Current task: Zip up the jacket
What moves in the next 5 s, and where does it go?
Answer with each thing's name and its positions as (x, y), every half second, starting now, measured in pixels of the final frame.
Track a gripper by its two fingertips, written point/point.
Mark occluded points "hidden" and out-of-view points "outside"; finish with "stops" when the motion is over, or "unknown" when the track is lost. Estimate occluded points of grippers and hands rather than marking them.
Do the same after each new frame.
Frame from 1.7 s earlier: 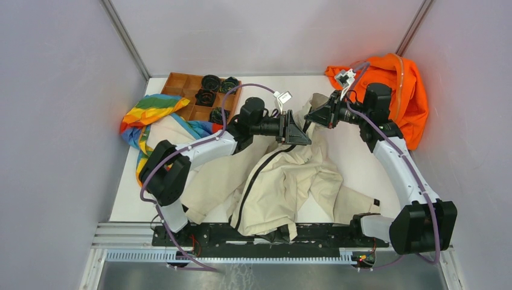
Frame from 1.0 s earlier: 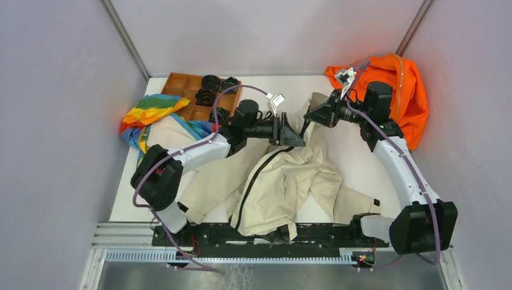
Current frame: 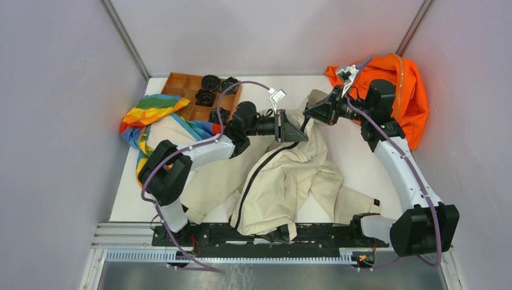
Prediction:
robot's left gripper: (308, 138)/(308, 138) (302, 148)/(302, 148) (306, 144)/(306, 144) (308, 145)/(309, 145) (308, 147)/(308, 146) (307, 152)/(307, 151) (306, 153)/(307, 153) (305, 153)/(308, 150) (284, 141)/(293, 148) (296, 140)/(302, 146) (293, 137)/(293, 137)
robot's right gripper: (304, 111)/(305, 111) (312, 102)/(312, 102) (316, 110)/(327, 93) (312, 139)/(315, 110) (305, 147)/(304, 126) (307, 154)/(303, 129) (305, 145)/(304, 131) (300, 140)/(300, 140) (306, 131)/(306, 131) (312, 123)/(312, 123) (332, 104)/(332, 104)

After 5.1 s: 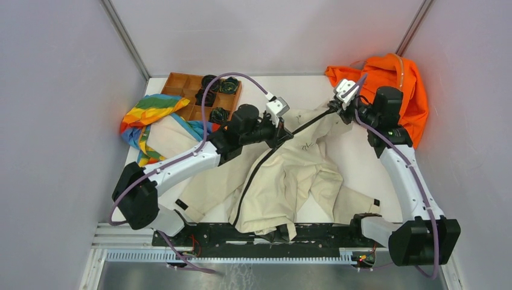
robot's left gripper: (292, 135)/(292, 135) (292, 142)/(292, 142) (295, 148)/(295, 148) (283, 124)/(291, 134) (303, 125)/(311, 137) (309, 126)/(311, 129) stops
robot's right gripper: (332, 102)/(332, 102) (316, 107)/(316, 107) (298, 122)/(298, 122) (304, 121)/(304, 121) (303, 122)/(303, 122) (302, 122)/(302, 122) (304, 122)/(311, 110) (321, 120)/(333, 107) (322, 123)/(322, 123) stops

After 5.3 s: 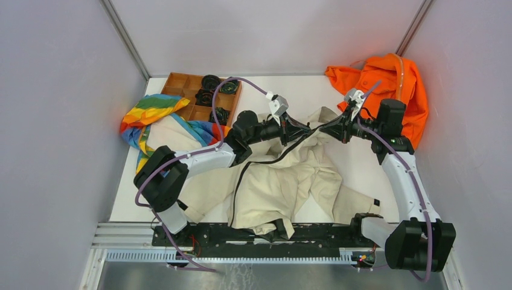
robot's left gripper: (311, 129)/(311, 129) (302, 134)/(302, 134) (299, 134)/(299, 134) (304, 136)/(304, 136) (305, 136)/(305, 136) (306, 135)/(306, 135) (306, 129)/(307, 132) (288, 136)/(295, 146) (294, 139)/(304, 152) (302, 145)/(302, 145) (304, 145)/(304, 145)
robot's right gripper: (321, 128)/(321, 127) (325, 121)/(325, 121) (324, 121)/(325, 120) (323, 131)/(333, 105) (303, 147)/(306, 127) (300, 141)/(302, 132) (301, 135)/(302, 134) (301, 137)/(301, 136) (301, 138)/(301, 137) (303, 137)/(303, 136) (313, 131)/(317, 122)

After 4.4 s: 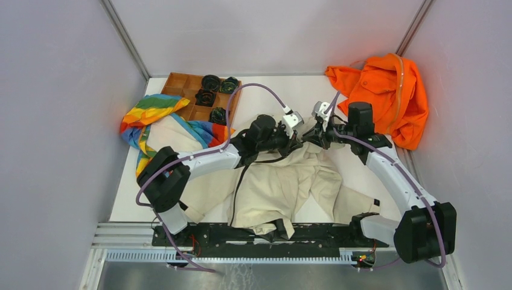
robot's left gripper: (302, 144)/(302, 144) (304, 144)/(304, 144) (304, 148)/(304, 148) (307, 148)/(307, 148) (309, 150)/(309, 150) (311, 148)/(311, 148) (313, 148)/(313, 148) (311, 149)/(311, 149) (311, 149)/(311, 149) (313, 145)/(313, 145) (311, 143)/(311, 143)
robot's right gripper: (303, 137)/(303, 136) (312, 131)/(316, 123) (316, 139)/(319, 120) (314, 165)/(320, 146) (307, 157)/(317, 142) (305, 157)/(315, 146) (309, 153)/(317, 145) (316, 147)/(320, 143) (320, 143)/(320, 143) (327, 133)/(327, 133) (329, 127)/(329, 127)

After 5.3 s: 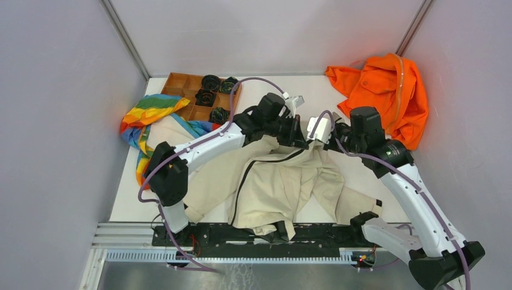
robot's left gripper: (308, 148)/(308, 148) (312, 146)/(312, 146) (312, 143)/(312, 143) (306, 156)/(306, 156) (311, 144)/(311, 144) (296, 142)/(305, 143) (309, 116)/(319, 119) (319, 129)/(325, 131) (323, 134)/(326, 134) stops
robot's right gripper: (323, 135)/(323, 135) (338, 115)/(338, 115) (350, 115)/(350, 115) (322, 143)/(322, 143) (346, 108)/(346, 108) (335, 134)/(335, 134) (330, 135)/(330, 135) (329, 135)/(329, 135) (329, 136)/(329, 136) (317, 152)/(317, 152) (312, 162)/(312, 162)

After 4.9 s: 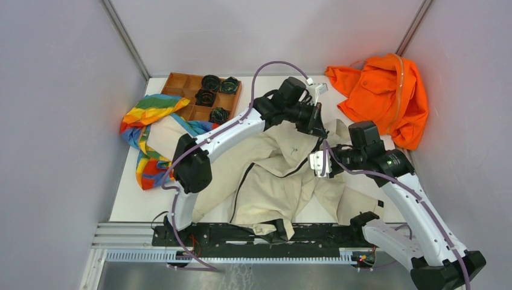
robot's left gripper: (325, 135)/(325, 135) (324, 138)/(324, 138) (317, 135)/(317, 135) (317, 135)/(317, 135) (284, 119)/(296, 123) (305, 148)/(312, 156) (304, 144)/(304, 144) (299, 150)/(299, 150) (300, 151)/(300, 151) (300, 151)/(300, 151) (303, 144)/(303, 144)
robot's right gripper: (312, 161)/(312, 161) (314, 166)/(314, 166) (313, 167)/(313, 167) (312, 167)/(312, 167) (321, 145)/(321, 145) (326, 131)/(326, 131) (358, 105)/(358, 105) (342, 114)/(351, 98) (332, 131)/(339, 122) (329, 129)/(329, 128) (339, 120)/(339, 120)

